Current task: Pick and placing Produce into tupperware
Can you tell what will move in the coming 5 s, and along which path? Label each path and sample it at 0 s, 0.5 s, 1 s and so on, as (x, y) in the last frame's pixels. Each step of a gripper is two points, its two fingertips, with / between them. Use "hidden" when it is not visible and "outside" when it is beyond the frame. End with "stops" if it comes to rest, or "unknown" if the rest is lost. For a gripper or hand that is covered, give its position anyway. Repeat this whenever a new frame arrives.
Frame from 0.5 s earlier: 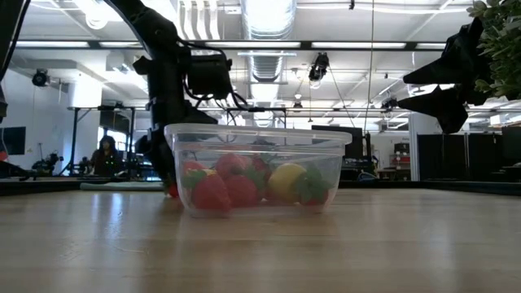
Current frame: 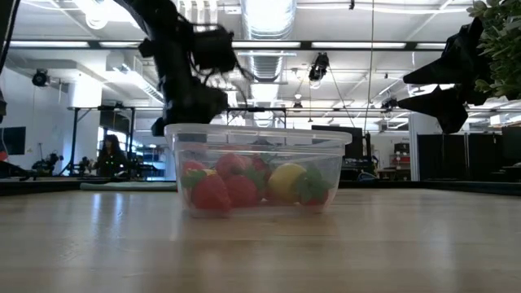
red toy strawberry: (194, 147) (202, 151) (211, 154) (216, 156) stops
robot's left gripper: (191, 169)/(197, 167) (209, 118)/(213, 101) (229, 107)/(235, 80) (202, 39)/(203, 9) (162, 34)/(158, 5) (142, 27)/(132, 1) (122, 42)/(112, 20) (123, 76)/(114, 58) (119, 121)/(111, 109) (127, 124)/(120, 112) (126, 130)/(119, 119)

